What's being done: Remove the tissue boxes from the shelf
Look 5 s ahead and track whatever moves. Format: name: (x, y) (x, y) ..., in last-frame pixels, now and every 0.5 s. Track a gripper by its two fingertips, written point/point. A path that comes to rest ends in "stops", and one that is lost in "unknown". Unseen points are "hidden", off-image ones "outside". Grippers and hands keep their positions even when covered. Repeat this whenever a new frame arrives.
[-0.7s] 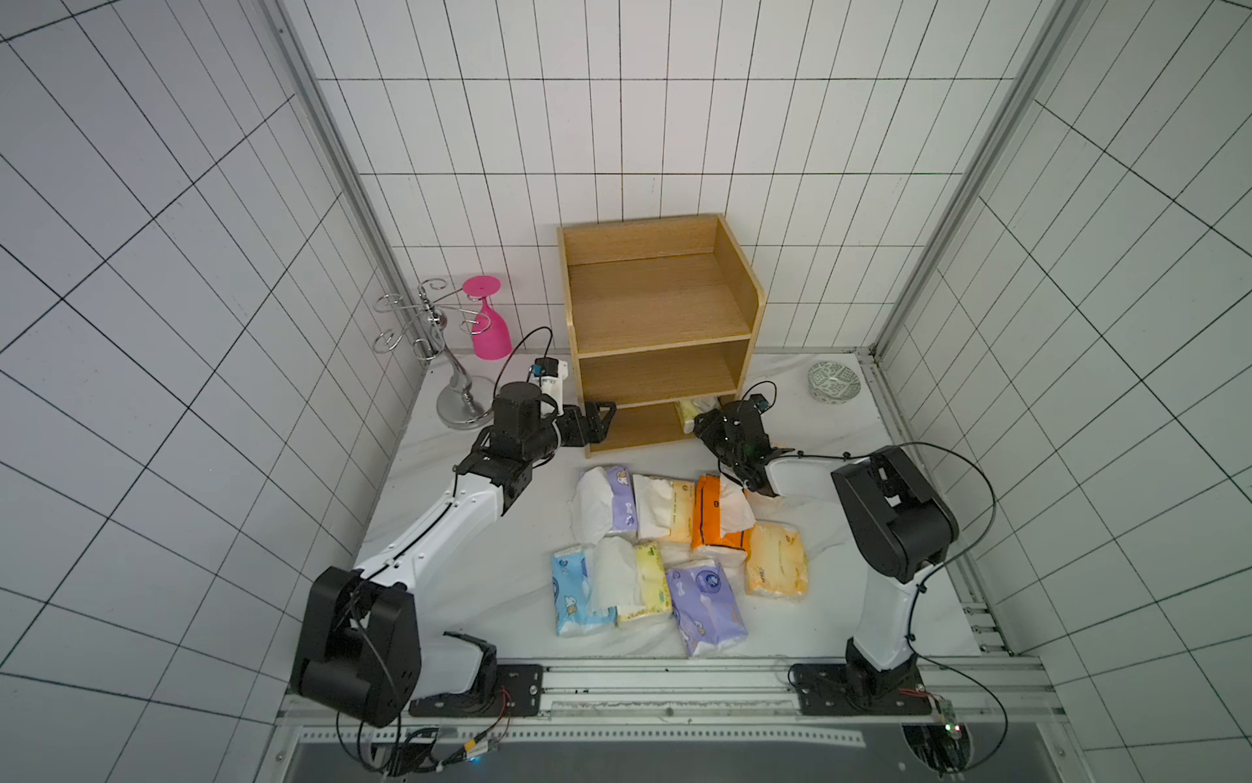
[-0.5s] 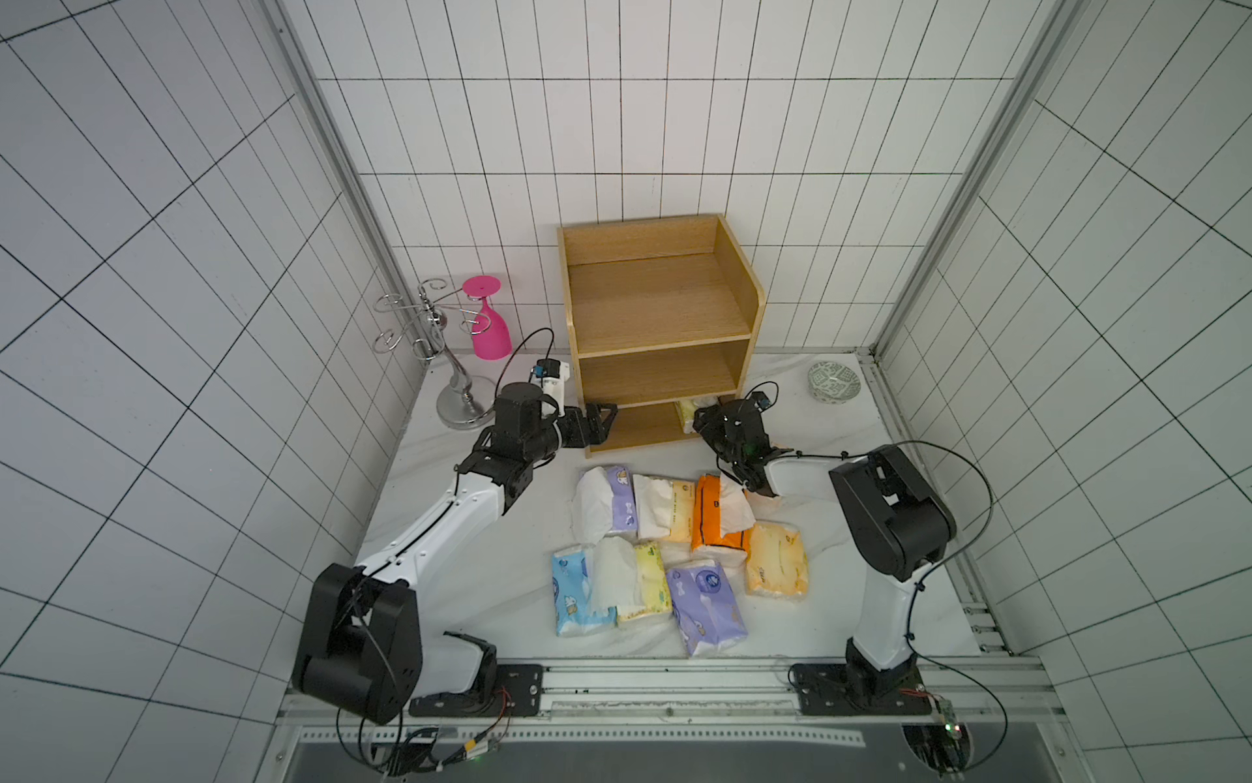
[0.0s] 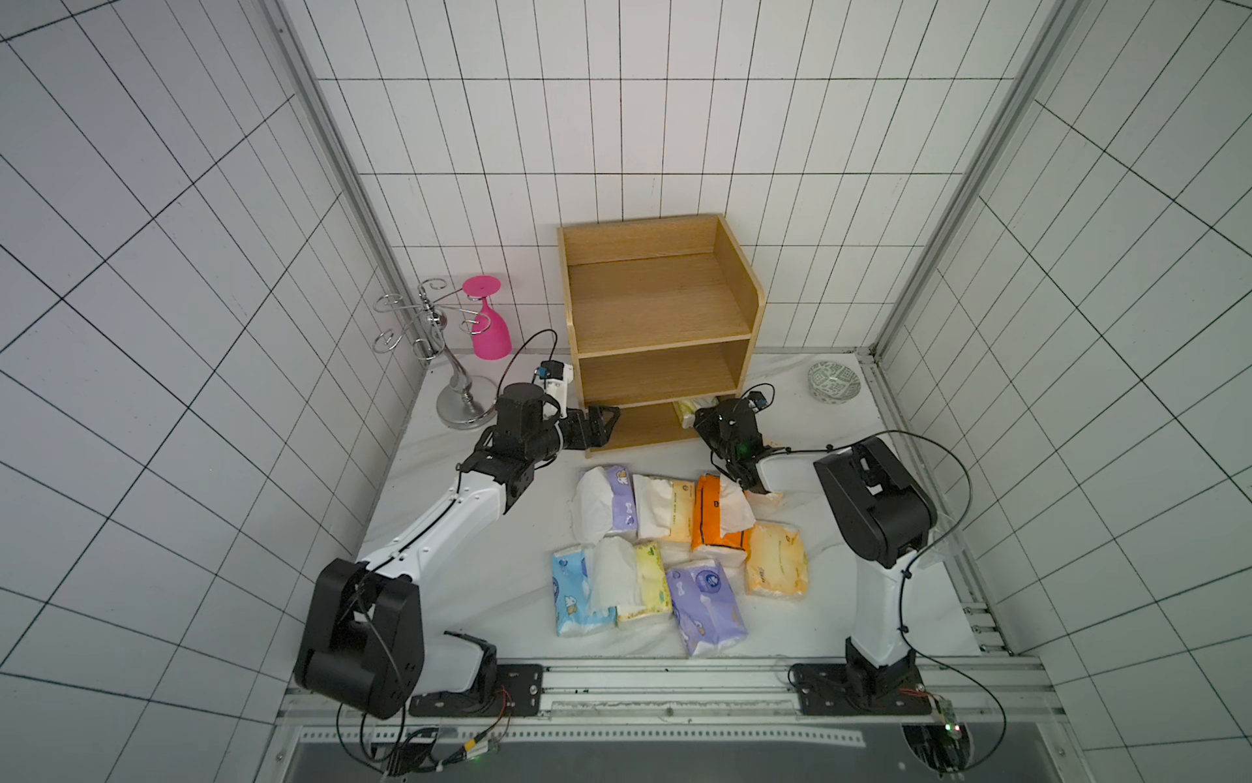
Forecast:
yellow tissue pack: (696, 411) (692, 417) (705, 423) (788, 433) (831, 462) (820, 479) (814, 484) (800, 481) stops
robot's left gripper: (582, 412)/(618, 412) (582, 412)/(618, 412) (578, 411)/(616, 412) (577, 411)/(615, 411) (576, 411)/(614, 411) (575, 411)/(613, 412) (574, 413)/(613, 413) (569, 413)/(610, 412) (503, 403)/(551, 391) (434, 465)/(483, 442) (442, 470)/(488, 449)
robot's right gripper: (698, 410)/(705, 419) (704, 406)/(705, 407) (706, 426)/(708, 428) (779, 432)/(781, 433) (846, 477)/(848, 479) (814, 484)/(840, 508) (825, 477)/(850, 497) (792, 466)/(813, 483) (823, 439)/(866, 463) (836, 445)/(885, 461) (833, 451)/(880, 466)

